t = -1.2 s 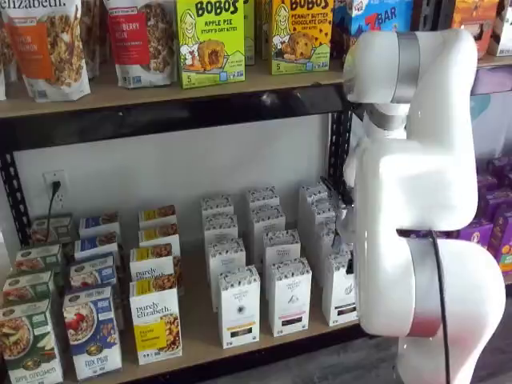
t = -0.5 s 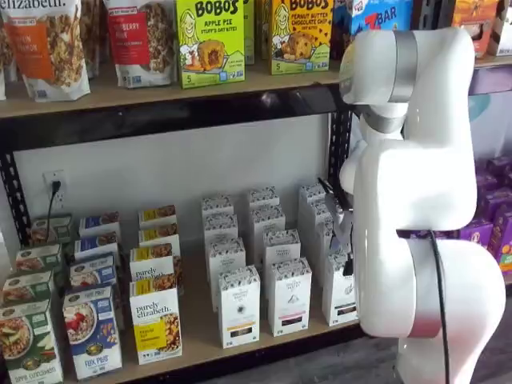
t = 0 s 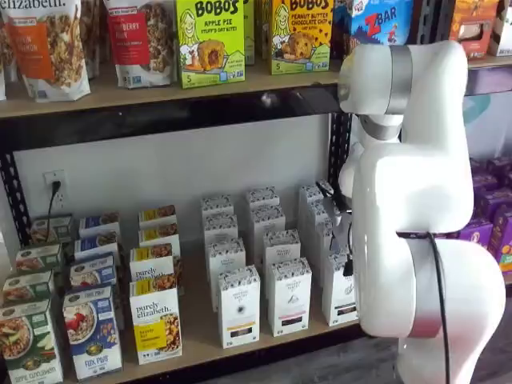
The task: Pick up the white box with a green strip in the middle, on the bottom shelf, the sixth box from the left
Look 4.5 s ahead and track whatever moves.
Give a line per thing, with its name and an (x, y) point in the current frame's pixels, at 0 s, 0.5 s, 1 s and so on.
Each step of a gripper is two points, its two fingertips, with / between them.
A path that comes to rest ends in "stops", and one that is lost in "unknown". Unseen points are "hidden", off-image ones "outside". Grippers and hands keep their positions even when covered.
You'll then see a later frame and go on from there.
robot gripper: (347, 276)/(336, 255) (347, 280)/(337, 259) (348, 284)/(338, 264) (347, 285)/(339, 268) (346, 283)/(340, 272) (346, 283)/(341, 273) (347, 285)/(342, 275) (347, 290)/(342, 279) (345, 283)/(339, 272) (344, 278)/(338, 267)

